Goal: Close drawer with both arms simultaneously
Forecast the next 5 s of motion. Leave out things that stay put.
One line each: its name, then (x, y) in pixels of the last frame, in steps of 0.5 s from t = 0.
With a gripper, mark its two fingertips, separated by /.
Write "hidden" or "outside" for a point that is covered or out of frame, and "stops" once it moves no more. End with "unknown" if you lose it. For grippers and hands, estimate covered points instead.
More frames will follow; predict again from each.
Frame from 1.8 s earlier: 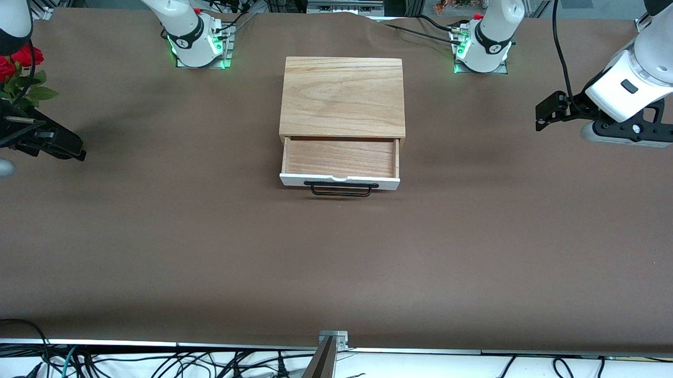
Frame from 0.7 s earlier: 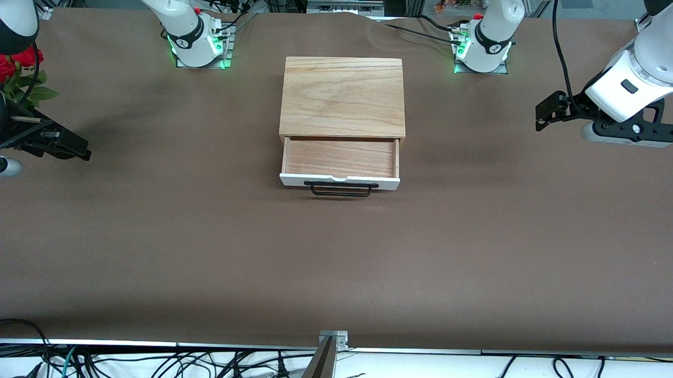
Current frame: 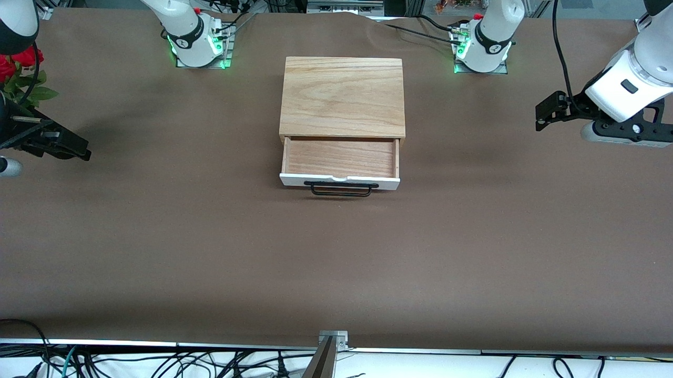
robot's right gripper: (45, 154)/(87, 157) (45, 154)/(87, 157) (45, 154)/(88, 157) (47, 154)/(89, 158) (49, 155)/(91, 159) (49, 155)/(91, 159) (60, 158)/(100, 161) (105, 171)/(142, 171) (152, 193)/(188, 188) (212, 214)/(245, 207) (256, 222)/(287, 215)

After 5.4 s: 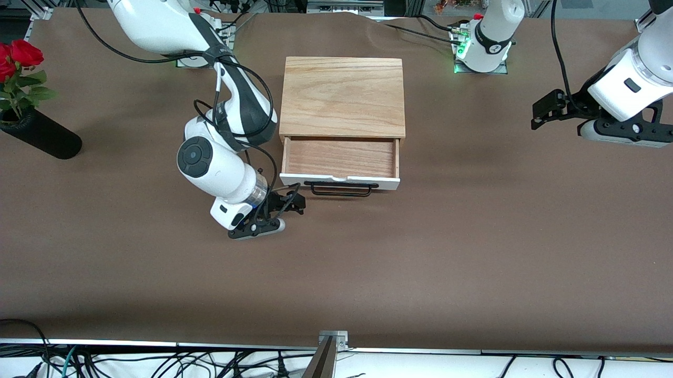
white-fronted wooden drawer: (341, 145) (341, 145) (341, 145) (341, 145) (341, 145) (341, 141) (341, 130) (342, 118) (343, 108) stops
robot's left gripper: (534, 125)/(576, 130) (504, 135)/(541, 142) (415, 169)/(445, 177) (378, 193)/(405, 199) (366, 187)/(392, 193) (364, 183)/(390, 188) (366, 174)/(391, 179) (370, 155)/(395, 160) (376, 143)/(401, 149) (382, 148)/(407, 154) (419, 162)/(449, 170)
robot's right gripper: (271, 218)/(301, 212) (281, 214)/(310, 207) (284, 213)/(313, 206) (291, 206)/(320, 199) (292, 200)/(320, 193) (294, 194)/(322, 186) (295, 185)/(323, 177) (298, 167)/(326, 157) (298, 155)/(325, 145) (299, 154)/(326, 145) (290, 177)/(319, 167)

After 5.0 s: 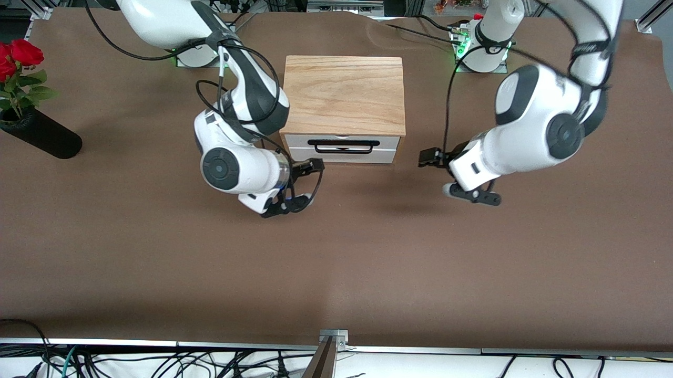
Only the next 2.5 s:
robot's left gripper: (419, 162)/(449, 170) (501, 134)/(537, 142) (548, 100)/(591, 103) (553, 110)/(595, 112) (553, 124)/(596, 126) (549, 129)/(591, 130)
robot's right gripper: (290, 177)/(319, 167) (236, 216)/(269, 208) (157, 230)/(192, 228) (49, 194)/(87, 199) (43, 168)/(89, 170) (63, 144)/(108, 144)

